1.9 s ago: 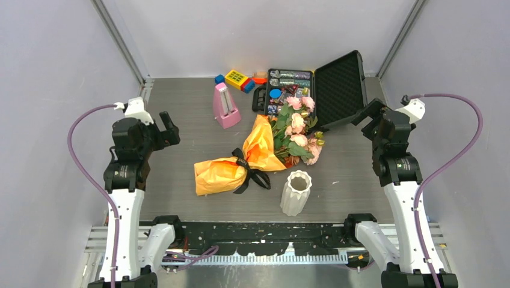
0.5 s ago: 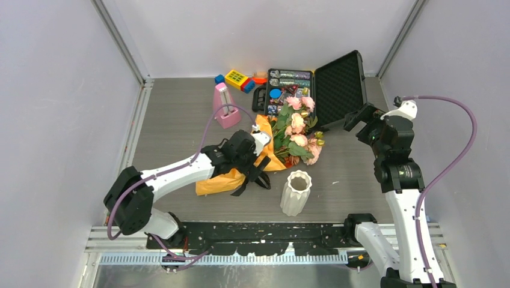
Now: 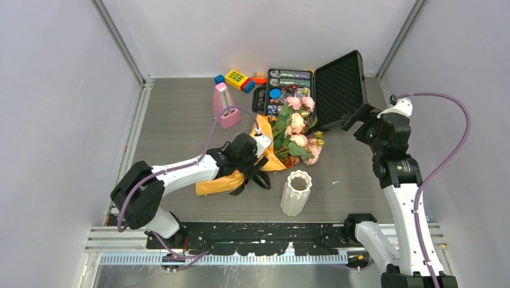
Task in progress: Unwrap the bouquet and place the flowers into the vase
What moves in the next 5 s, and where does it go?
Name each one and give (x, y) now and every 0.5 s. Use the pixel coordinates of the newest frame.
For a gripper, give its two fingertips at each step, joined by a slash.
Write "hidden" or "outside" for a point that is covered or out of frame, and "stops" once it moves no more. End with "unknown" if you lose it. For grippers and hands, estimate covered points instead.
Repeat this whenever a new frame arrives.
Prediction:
pink flower bouquet in orange wrapping: (263, 149) (262, 148) (259, 146) (257, 143) (257, 143) (257, 143) (256, 143) (255, 141) (254, 140) (250, 140) (243, 142)
black ribbon: (249, 173) (247, 172) (242, 168) (237, 165) (237, 163) (237, 162) (236, 161) (233, 160) (229, 156) (223, 152) (216, 147)
robot's left gripper: (243, 156)/(255, 170) (245, 161)/(247, 164) (239, 156)/(239, 157) (232, 150)/(237, 157) (228, 140)/(246, 147) (227, 166)/(241, 158) (231, 166)/(240, 151) (225, 161)/(231, 146) (220, 153)/(224, 146) (207, 143)/(207, 142) (194, 134)/(195, 133)

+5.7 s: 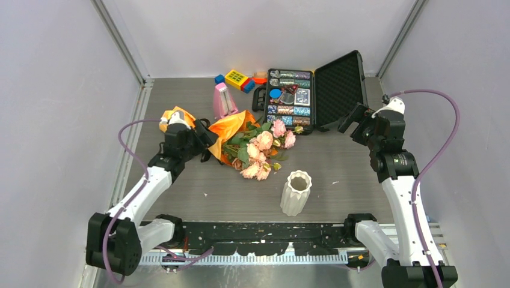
pink flower bouquet in orange wrapping: (233, 144) (228, 147) (223, 149) (221, 150) (220, 150) (220, 150) (222, 150) (224, 148) (225, 147) (221, 148) (220, 149)
black ribbon: (207, 141) (198, 143) (189, 144) (184, 145) (179, 146) (179, 146) (182, 146) (184, 142) (185, 141) (187, 138) (187, 137)
robot's left gripper: (202, 144)/(216, 135) (217, 157)/(220, 155) (205, 161)/(205, 161) (190, 162)/(208, 152) (185, 149)/(201, 136) (183, 147)/(199, 134) (188, 137)/(196, 132) (193, 130)/(203, 125) (174, 122)/(192, 116) (175, 160)/(189, 149) (174, 162)/(184, 151)
robot's right gripper: (341, 120)/(363, 130) (340, 121)/(362, 131) (339, 122)/(361, 132) (328, 120)/(349, 127) (284, 120)/(302, 121) (265, 125)/(283, 124) (236, 124)/(252, 123) (233, 135)/(248, 132) (239, 136)/(256, 132) (243, 150)/(256, 147) (239, 160)/(252, 158)

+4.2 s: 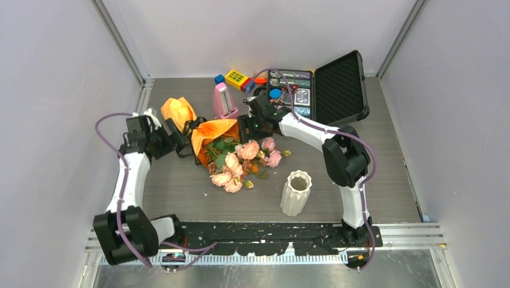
robot's left gripper: (172, 150)/(188, 140) (175, 167)/(186, 155) (174, 163)/(183, 153) (177, 154)/(179, 151) (166, 135)/(167, 134) (165, 147)/(173, 141) (174, 142)/(184, 135) (178, 137)/(187, 130) (185, 130)/(186, 129) (198, 128)/(199, 127) (208, 129)/(212, 126)
robot's right gripper: (241, 142)/(257, 138) (241, 158)/(254, 155) (240, 160)/(253, 158) (241, 158)/(255, 156) (244, 156)/(258, 152) stops

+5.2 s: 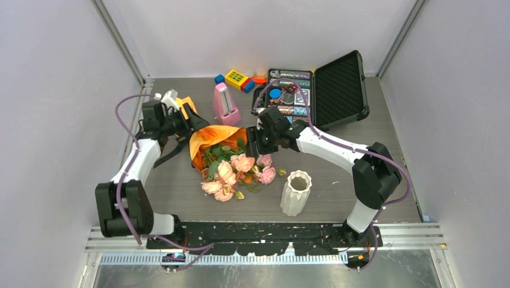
black ribbon: (182, 142) (182, 142) (182, 142) (187, 141) (194, 138) stops
robot's left gripper: (199, 127)/(208, 123) (182, 135)/(195, 129) (187, 133)/(197, 129) (203, 129)/(203, 129) (217, 124)/(220, 122) (199, 123)/(208, 117) (184, 144)/(193, 135) (183, 147)/(193, 138) (184, 148)/(193, 140) (183, 149)/(193, 140) (184, 155)/(194, 146)
robot's right gripper: (247, 156)/(259, 153) (247, 157)/(260, 154) (247, 157)/(260, 154) (247, 157)/(260, 154) (244, 152)/(256, 149) (229, 135)/(242, 135) (215, 127)/(226, 130) (208, 124)/(217, 128) (205, 119)/(211, 123) (202, 124)/(210, 128) (203, 121)/(203, 121)

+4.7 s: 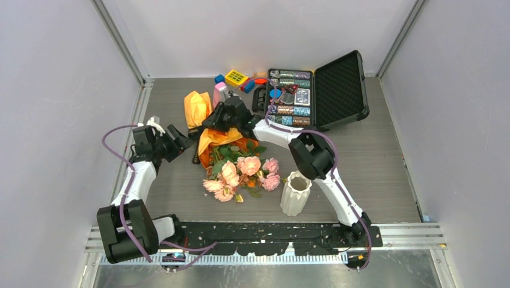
robot's left gripper: (183, 150)/(193, 142) (183, 157)/(194, 148) (182, 152)/(190, 141) (184, 147)/(189, 134) (188, 142)/(189, 137) (189, 135)/(189, 134) (187, 124)/(187, 123) (188, 126)/(188, 125) (195, 128)/(196, 128) (199, 134)/(202, 130) (190, 148)/(197, 137)
robot's right gripper: (203, 124)/(208, 126) (205, 124)/(205, 124) (212, 129)/(212, 129) (214, 125)/(214, 125) (214, 125)/(214, 125) (213, 128)/(214, 129) (207, 126)/(212, 128) (201, 122)/(208, 127) (199, 123)/(206, 130) (202, 124)/(202, 124) (210, 127)/(210, 127)

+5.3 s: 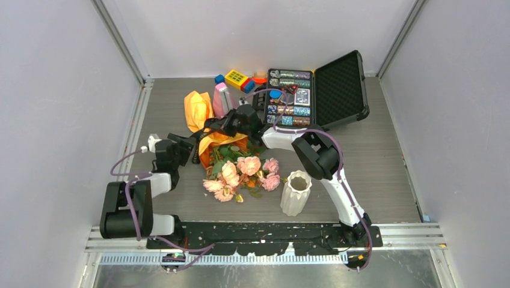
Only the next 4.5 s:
black ribbon: (202, 134) (203, 134) (204, 133) (205, 133) (207, 132) (209, 131) (211, 130) (212, 130) (216, 128) (217, 127)
robot's left gripper: (188, 150)/(193, 138) (189, 145)/(193, 134) (189, 138)/(191, 131) (190, 138)/(191, 136) (190, 134)/(190, 133) (189, 132)/(190, 132) (189, 132)/(190, 132) (188, 132)/(188, 132) (186, 134)/(187, 134) (183, 131)/(183, 131)
robot's right gripper: (212, 127)/(212, 127) (214, 126)/(214, 126) (214, 125)/(214, 125) (216, 125)/(216, 125) (218, 122)/(218, 122) (222, 124)/(222, 124) (228, 121)/(228, 121) (232, 120)/(232, 120) (240, 119)/(240, 119) (248, 116)/(248, 116)

